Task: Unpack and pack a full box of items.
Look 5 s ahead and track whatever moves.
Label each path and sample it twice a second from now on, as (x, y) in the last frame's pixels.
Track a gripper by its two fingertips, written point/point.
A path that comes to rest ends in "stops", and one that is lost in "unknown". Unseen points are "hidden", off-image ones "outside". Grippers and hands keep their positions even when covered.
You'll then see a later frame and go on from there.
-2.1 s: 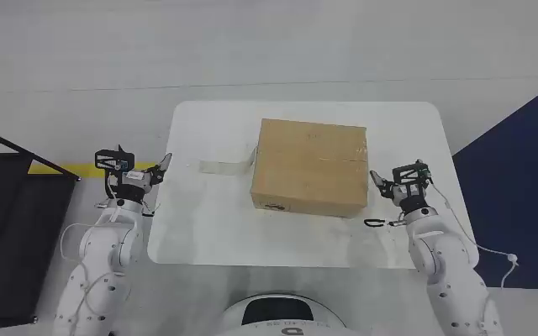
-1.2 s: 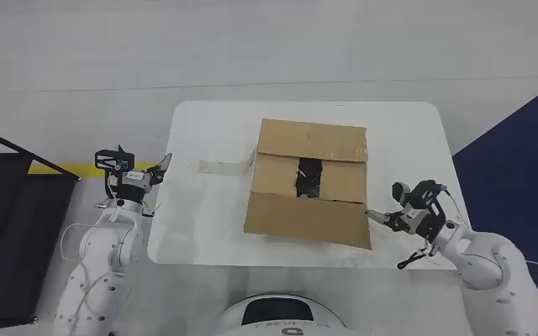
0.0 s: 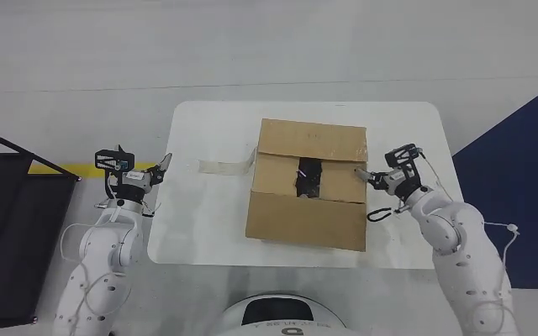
metal rod with black band: (294, 168) (294, 168) (294, 168) (294, 168) (293, 168) (288, 168) (287, 168) stops
short metal cylinder: (304, 169) (304, 169) (304, 169) (304, 169) (302, 169) (298, 169) (296, 169) stops
robot's right gripper: (353, 175)/(392, 155) (358, 130)/(406, 123) (348, 106)/(394, 106) (351, 99)/(396, 98) (306, 156)/(326, 143) (279, 165)/(298, 157) (258, 157)/(263, 153) (269, 136)/(285, 130) (264, 158)/(291, 152) (238, 151)/(257, 147) (206, 192)/(235, 173)

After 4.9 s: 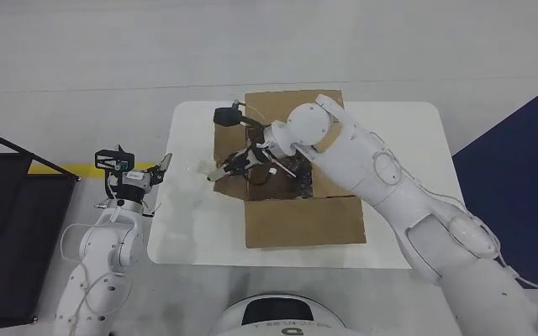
robot's left gripper: (117, 147)/(173, 155) (117, 147)/(173, 155) (118, 113)/(183, 132) (241, 115)/(272, 156) (278, 126)/(305, 165) (305, 111)/(342, 149) (338, 113)/(371, 155) (337, 98)/(376, 137) (153, 90)/(220, 101) (121, 114)/(184, 116) (121, 114)/(184, 116)
robot's right gripper: (208, 180)/(237, 164) (211, 168)/(237, 152) (371, 132)/(369, 125) (380, 142)/(377, 145) (379, 144)/(373, 151) (380, 146)/(368, 158) (477, 149)/(439, 160) (496, 148)/(453, 154) (406, 144)/(393, 133) (362, 155)/(363, 141) (288, 181)/(314, 155)

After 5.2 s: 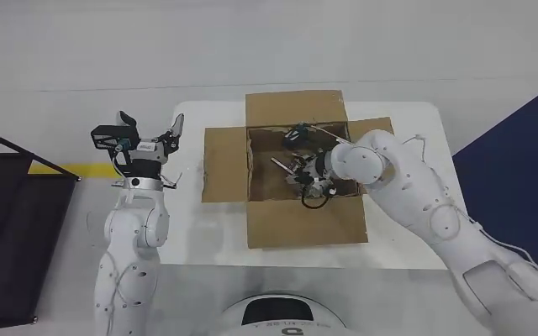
metal rod with black band: (284, 167) (284, 167) (284, 167) (284, 167) (286, 170) (299, 172) (360, 165) (442, 177) (438, 192) (410, 195) (400, 195)
robot's right gripper: (284, 184)/(303, 165) (282, 182)/(296, 168) (271, 176)/(283, 160) (269, 173)/(280, 158) (273, 157)/(273, 156) (286, 143)/(287, 142) (391, 135)/(391, 134) (493, 156)/(493, 155) (474, 170)/(474, 170) (430, 177)/(430, 177) (422, 173)/(423, 173)

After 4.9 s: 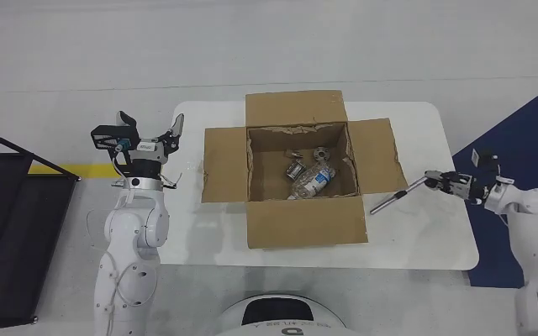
metal rod with black band: (400, 194) (402, 198) (390, 190) stops
robot's right gripper: (426, 173)/(426, 173) (422, 175)/(422, 176) (416, 173)/(421, 181) (439, 142)/(438, 152) (375, 148)/(384, 139) (340, 167)/(368, 144) (295, 175)/(329, 147) (290, 172)/(308, 156) (294, 167)/(300, 162) (285, 156)/(293, 149) (288, 163)/(295, 154)

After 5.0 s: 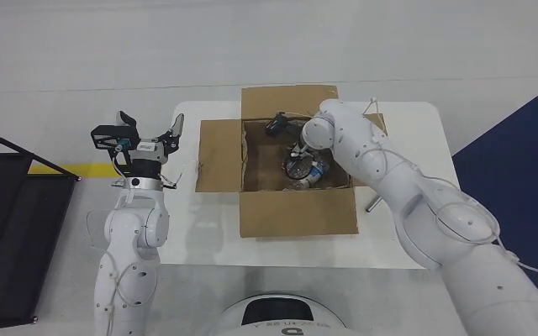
short metal cylinder: (290, 165) (288, 164) (288, 149) (344, 138) (366, 141) (394, 150) (423, 158) (445, 165) (440, 168) (434, 171) (429, 174)
robot's right gripper: (288, 163)/(295, 154) (291, 160)/(292, 159) (286, 146)/(286, 146) (368, 139)/(369, 139) (375, 139)/(376, 139) (491, 160)/(492, 160) (466, 156)/(467, 156) (447, 163)/(447, 163) (441, 166)/(442, 166) (430, 170)/(431, 170) (423, 177)/(439, 166)

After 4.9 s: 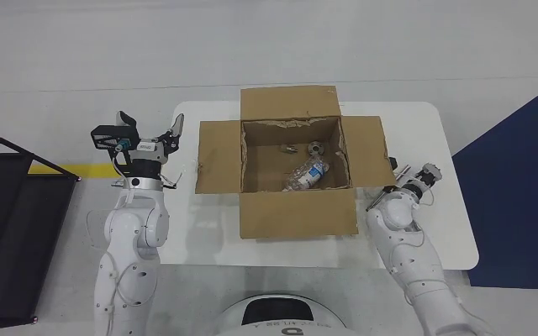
clear plastic water bottle: (307, 176) (307, 176) (307, 176) (307, 176) (307, 176) (307, 176) (303, 174) (299, 171) (297, 170) (295, 169) (292, 168)
robot's right gripper: (422, 176)/(436, 166) (435, 181)/(477, 169) (412, 156)/(484, 152) (370, 161)/(429, 152) (301, 189)/(333, 148) (291, 174)/(318, 157) (292, 178)/(327, 167) (275, 167)/(311, 156) (279, 173)/(317, 165) (284, 172)/(310, 167) (287, 164)/(298, 162)

